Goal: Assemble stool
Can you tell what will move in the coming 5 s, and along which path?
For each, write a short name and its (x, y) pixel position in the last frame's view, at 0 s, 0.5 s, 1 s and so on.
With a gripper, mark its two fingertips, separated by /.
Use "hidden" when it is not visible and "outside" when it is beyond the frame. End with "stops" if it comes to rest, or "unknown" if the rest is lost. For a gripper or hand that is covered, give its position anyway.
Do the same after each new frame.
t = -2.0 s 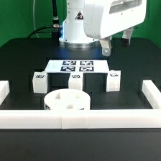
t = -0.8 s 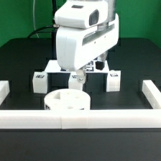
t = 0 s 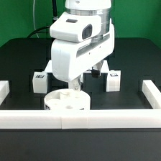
round white stool seat: (67, 102) (67, 102) (69, 102) (72, 102) (75, 102) (98, 102) (123, 102) (130, 102) stops
gripper: (79, 89)/(93, 78) (78, 96)/(92, 84) (78, 97)/(89, 87) (84, 92)/(84, 92) (84, 92)/(84, 92) (103, 92)/(103, 91) (130, 93)/(130, 93) (139, 94)/(140, 93) (136, 90)/(144, 82) (118, 76)/(131, 66) (101, 74)/(117, 65)

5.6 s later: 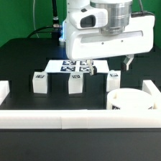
white stool leg: (114, 81) (114, 81) (114, 81) (114, 81) (114, 81) hidden hidden (115, 72) (119, 59) (123, 60) (128, 57)
gripper: (96, 74)/(121, 71) (98, 74)/(125, 74) (99, 76)/(124, 76) (100, 78)/(126, 78) (100, 77)/(125, 77) (101, 77)/(125, 77) (107, 78)/(120, 78) (110, 66)/(123, 65) (112, 55)/(125, 54) (116, 55)/(130, 53) (118, 54)/(133, 53)

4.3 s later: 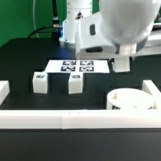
white stool leg: (121, 63) (126, 56) (133, 59) (140, 62) (144, 65) (149, 71) (151, 75) (150, 78) (149, 81) (148, 82) (146, 83)
gripper: (114, 60)/(128, 58) (118, 53)/(132, 51) (123, 51)/(138, 49) (128, 54)/(144, 52) (133, 59)/(149, 57) (143, 68)/(159, 65) (141, 69)/(156, 66) (140, 73)/(156, 70) (140, 75)/(155, 73) (139, 77)/(154, 74) (137, 78)/(153, 75)

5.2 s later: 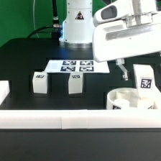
gripper: (131, 79)/(159, 74) (132, 65)/outside (133, 64)/outside (134, 64)/outside (135, 66)/outside (141, 67)/(160, 56) (151, 72)/(154, 60) (154, 78)/(146, 64) (151, 80)/(145, 69) (149, 78)/(146, 70) (145, 77)/(153, 71)

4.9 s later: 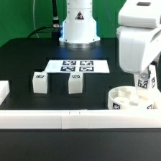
white stool leg: (145, 82) (146, 81) (147, 81) (148, 82) (149, 84) (151, 84) (152, 85) stops
gripper: (145, 78)/(151, 71) (143, 77)/(155, 72) (140, 75)/(156, 74) (140, 74)/(157, 75) (142, 74)/(157, 77) (151, 73)/(156, 78) (151, 67)/outside (148, 65)/outside (143, 66)/outside (144, 69)/outside (155, 70)/outside

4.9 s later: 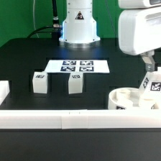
white stool leg: (152, 85) (152, 85) (152, 85) (152, 85) (152, 85) (151, 85) (150, 86) (147, 86) (144, 86) (143, 85) (143, 85)
gripper: (155, 70)/outside (158, 73)/outside (160, 79)/(156, 69) (154, 80)/(150, 74) (152, 80)/(151, 74) (146, 80)/(156, 75) (143, 79)/(157, 76) (139, 78)/(156, 77) (140, 77)/(155, 78) (144, 77)/(152, 79) (147, 76)/(150, 80)

